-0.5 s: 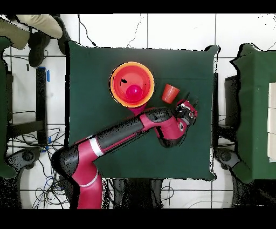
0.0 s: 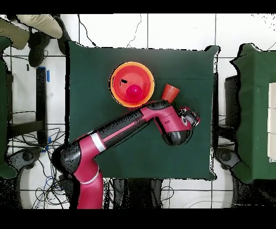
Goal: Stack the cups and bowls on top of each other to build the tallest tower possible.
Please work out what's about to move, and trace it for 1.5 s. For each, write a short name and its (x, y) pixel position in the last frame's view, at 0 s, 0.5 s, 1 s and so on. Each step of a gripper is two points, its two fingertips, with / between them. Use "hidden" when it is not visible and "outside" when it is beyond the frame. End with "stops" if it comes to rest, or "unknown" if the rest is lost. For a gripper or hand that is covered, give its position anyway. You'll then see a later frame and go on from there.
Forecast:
black two-finger robot gripper: (189, 107)/(198, 113) (193, 117)/(201, 124) (202, 108)/(210, 115) (209, 96)/(217, 102)

